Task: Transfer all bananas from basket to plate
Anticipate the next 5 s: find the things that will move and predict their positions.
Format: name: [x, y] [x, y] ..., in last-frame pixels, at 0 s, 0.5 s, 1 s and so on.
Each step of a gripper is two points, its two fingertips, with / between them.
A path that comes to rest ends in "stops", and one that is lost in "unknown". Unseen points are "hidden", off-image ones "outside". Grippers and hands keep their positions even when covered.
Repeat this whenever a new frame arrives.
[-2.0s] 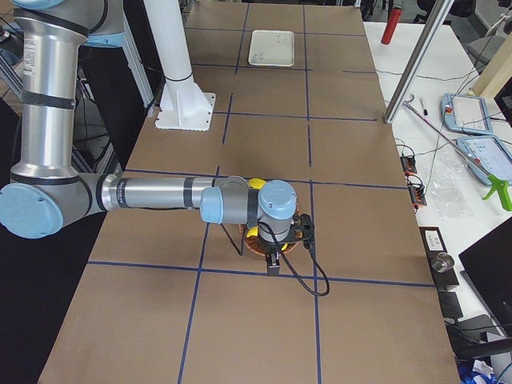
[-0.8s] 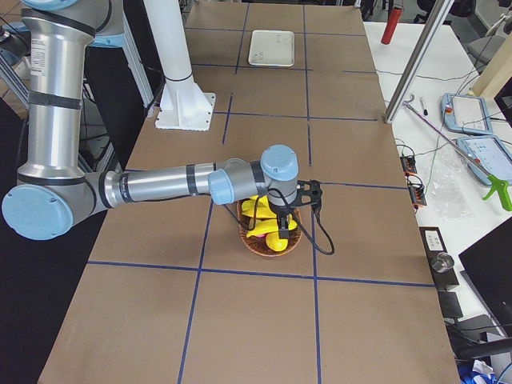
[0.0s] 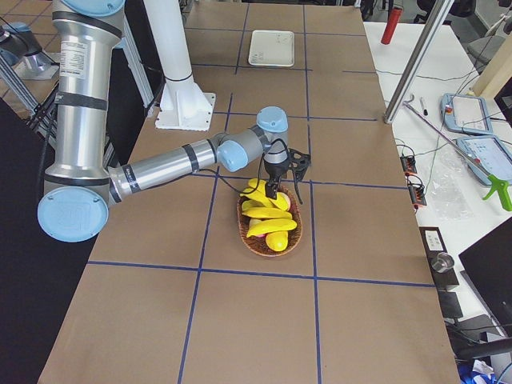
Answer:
yellow banana: [270, 194] [270, 194] [270, 194] [270, 194] [270, 193] [272, 183] [277, 161] [286, 134] [289, 115] [291, 96] [290, 89]
robot's left gripper: outside outside outside outside outside outside outside outside [299, 3]/[295, 6] [298, 23]/[293, 25] [290, 43]/[283, 42]
robot's right gripper: [283, 179]/[274, 198] [277, 183]/[266, 199] [277, 184]/[267, 199] [276, 189]/[268, 203] [276, 193]/[270, 203] [277, 182]/[272, 190] [284, 158]/[281, 166] [294, 130]/[291, 139] [294, 108]/[292, 116] [296, 92]/[294, 101] [295, 86]/[293, 94]

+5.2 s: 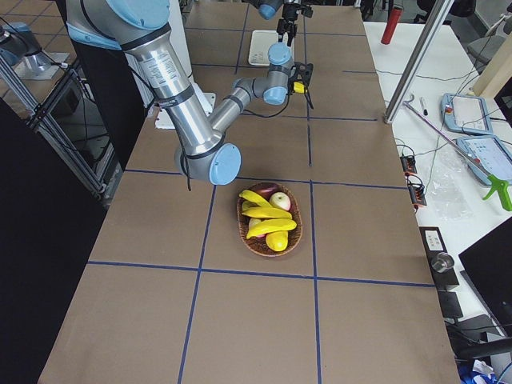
yellow banana: [290, 86] [287, 82] [283, 78] [280, 73] [280, 73] [281, 72] [283, 71] [293, 54] hidden hidden hidden
robot's left gripper: [287, 47]/[279, 45] [278, 59]/[269, 55] [273, 66]/[264, 62] [272, 68]/[263, 64] [269, 70]/[264, 67] [269, 69]/[264, 67] [271, 68]/[267, 66] [284, 56]/[283, 55] [287, 43]/[287, 44] [282, 34]/[280, 37] [273, 31]/[271, 34]
robot's right gripper: [295, 82]/[293, 91] [293, 78]/[291, 86] [289, 71]/[286, 80] [287, 69]/[285, 77] [287, 68]/[285, 77] [288, 66]/[285, 78] [292, 62]/[286, 81] [297, 70]/[290, 88] [293, 85]/[289, 101] [291, 92]/[288, 107] [291, 92]/[288, 108]

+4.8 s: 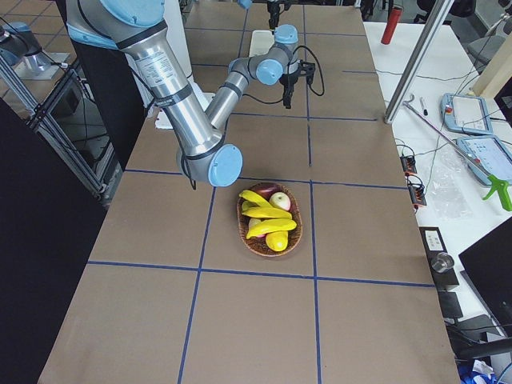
robot's left gripper: [275, 32]/[273, 35] [271, 31]/[269, 34] [270, 32]/[268, 35] [269, 33]/[266, 36] [271, 30]/[266, 35] [277, 24]/[273, 30] [283, 21]/[281, 28] stops
robot's right gripper: [291, 92]/[288, 108] [291, 92]/[288, 107] [291, 91]/[288, 107] [291, 91]/[288, 107] [293, 91]/[290, 107] [298, 101]/[298, 118] [289, 137]/[293, 155] [275, 162]/[277, 181] [269, 173]/[262, 190] [267, 182]/[265, 200] [267, 182]/[264, 200]

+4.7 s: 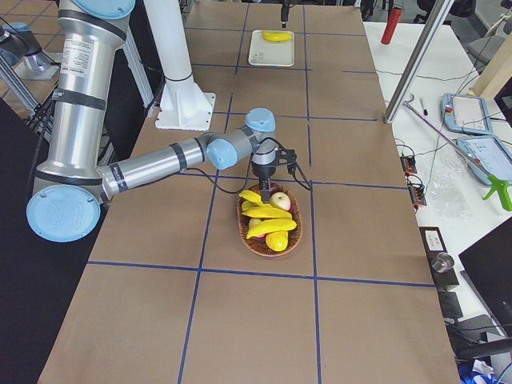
yellow banana: [256, 198] [256, 199] [257, 199] [257, 199] [257, 199] [259, 198] [264, 195] [274, 180] [287, 161] [295, 141] [293, 116]
robot's left gripper: [285, 22]/[283, 28] [285, 22]/[283, 28] [285, 22]/[283, 28] [285, 22]/[283, 28] [285, 22]/[283, 28] [285, 22]/[283, 28] [285, 22]/[283, 28] [285, 22]/[283, 28] [286, 22]/[284, 29] [288, 24]/[287, 29] [292, 28]/[294, 32]
robot's right gripper: [266, 184]/[266, 202] [268, 181]/[261, 198] [260, 187]/[249, 201] [253, 191]/[242, 204] [253, 191]/[244, 203] [252, 195]/[246, 203] [253, 189]/[249, 195] [256, 178]/[252, 184] [266, 164]/[261, 172] [284, 129]/[282, 137] [284, 98]/[283, 106]

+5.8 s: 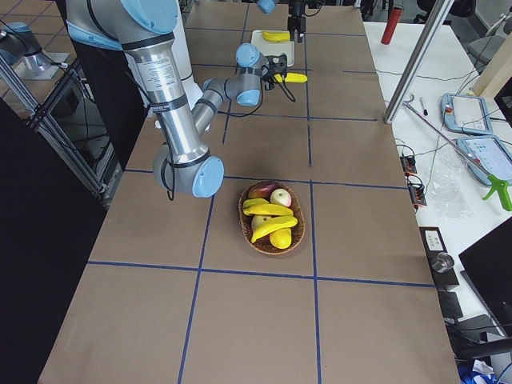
yellow banana: [290, 78] [283, 71] [284, 70] [285, 69] [285, 68] [285, 67] [285, 67] [286, 66] [288, 63] [290, 59] [285, 52]
robot's left gripper: [291, 42]/[299, 43] [293, 44]/[303, 45] [294, 48]/[304, 49] [293, 52]/[304, 53] [291, 59]/[302, 60] [289, 66]/[300, 68] [289, 71]/[296, 72] [290, 71]/[295, 72] [290, 71]/[295, 71] [293, 65]/[298, 66] [291, 54]/[294, 57]
robot's right gripper: [275, 75]/[275, 83] [268, 68]/[268, 76] [269, 66]/[269, 74] [270, 66]/[271, 73] [270, 65]/[271, 73] [270, 64]/[271, 72] [270, 64]/[271, 72] [270, 64]/[271, 72] [270, 59]/[271, 76] [278, 68]/[277, 86] [288, 89]/[286, 105]

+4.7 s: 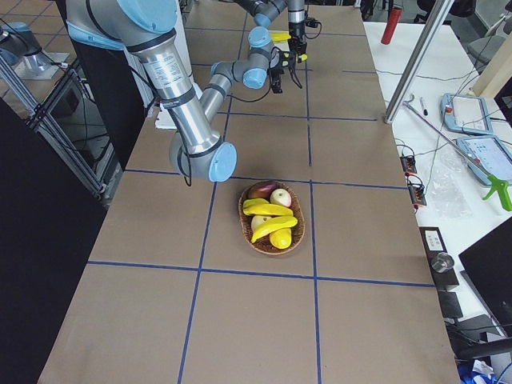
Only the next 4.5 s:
yellow banana: [290, 58] [283, 49] [278, 43] stops
robot's left gripper: [294, 61]/[298, 63] [288, 51]/[291, 54] [282, 43]/[284, 46] [282, 39]/[285, 42] [282, 41]/[285, 44] [285, 36]/[287, 41] [287, 24]/[291, 31] stops
robot's right gripper: [282, 74]/[280, 92] [290, 96]/[290, 111] [291, 104]/[293, 120] [291, 103]/[292, 118] [291, 102]/[292, 117] [290, 101]/[292, 117] [293, 102]/[294, 118] [293, 116]/[298, 132] [278, 153]/[285, 170] [267, 175]/[270, 195]

